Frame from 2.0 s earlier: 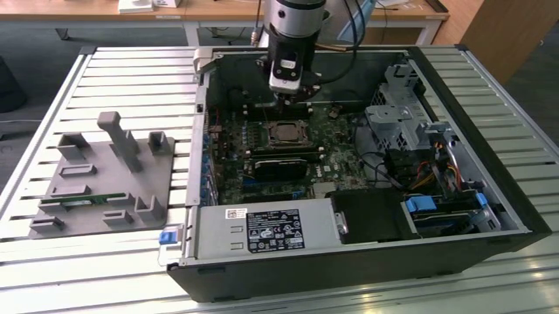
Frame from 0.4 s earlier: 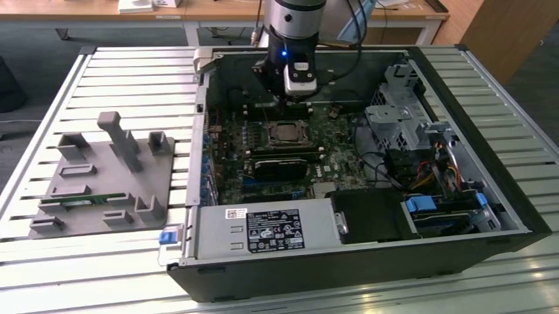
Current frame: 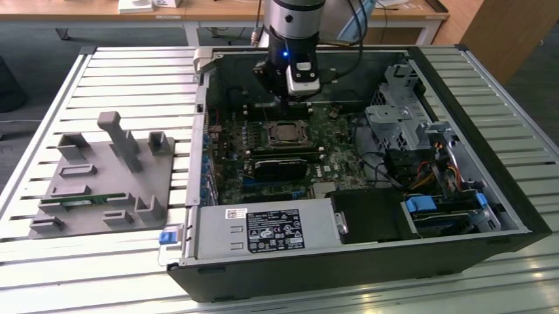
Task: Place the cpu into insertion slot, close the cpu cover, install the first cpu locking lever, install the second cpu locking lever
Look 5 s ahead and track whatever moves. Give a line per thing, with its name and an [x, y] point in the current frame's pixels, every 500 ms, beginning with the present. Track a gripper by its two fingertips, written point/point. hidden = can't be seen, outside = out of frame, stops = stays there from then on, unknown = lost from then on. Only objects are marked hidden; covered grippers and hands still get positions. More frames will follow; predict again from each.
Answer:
gripper: [284, 117]/[284, 117] [284, 117]/[284, 117] [284, 117]/[283, 117] [283, 117]/[283, 117] [283, 117]/[282, 117] [282, 118]/[282, 118] [283, 118]/[283, 118] [278, 118]/[278, 118] [274, 118]/[273, 118] [266, 119]/[265, 119] [258, 120]/[258, 120]

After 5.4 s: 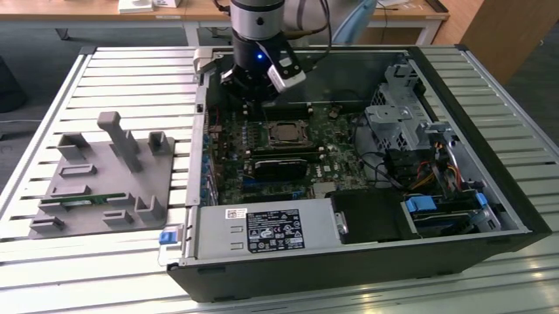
metal cpu locking lever: [265, 112] [265, 112] [265, 112] [265, 112] [265, 112] [266, 111] [267, 111] [270, 111] [273, 112] stops
gripper: [257, 119]/[256, 119] [255, 117]/[255, 117] [254, 114]/[254, 114] [254, 112]/[254, 112] [255, 111]/[255, 112] [258, 111]/[258, 111] [262, 111]/[262, 111] [267, 111]/[267, 111] [272, 111]/[272, 111] stops

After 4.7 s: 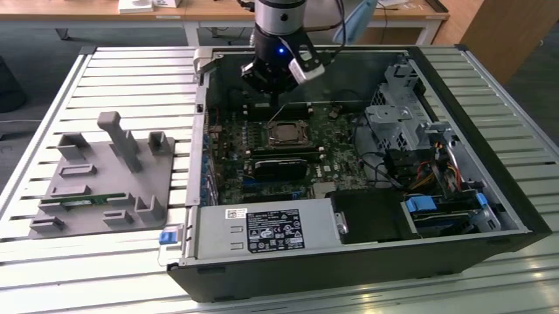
gripper: [273, 110]/[272, 110] [272, 110]/[272, 111] [273, 112]/[272, 112] [275, 112]/[275, 112] [278, 112]/[278, 112] [280, 113]/[280, 113] [282, 114]/[282, 114] [285, 115]/[284, 115] [286, 117]/[286, 117] stops

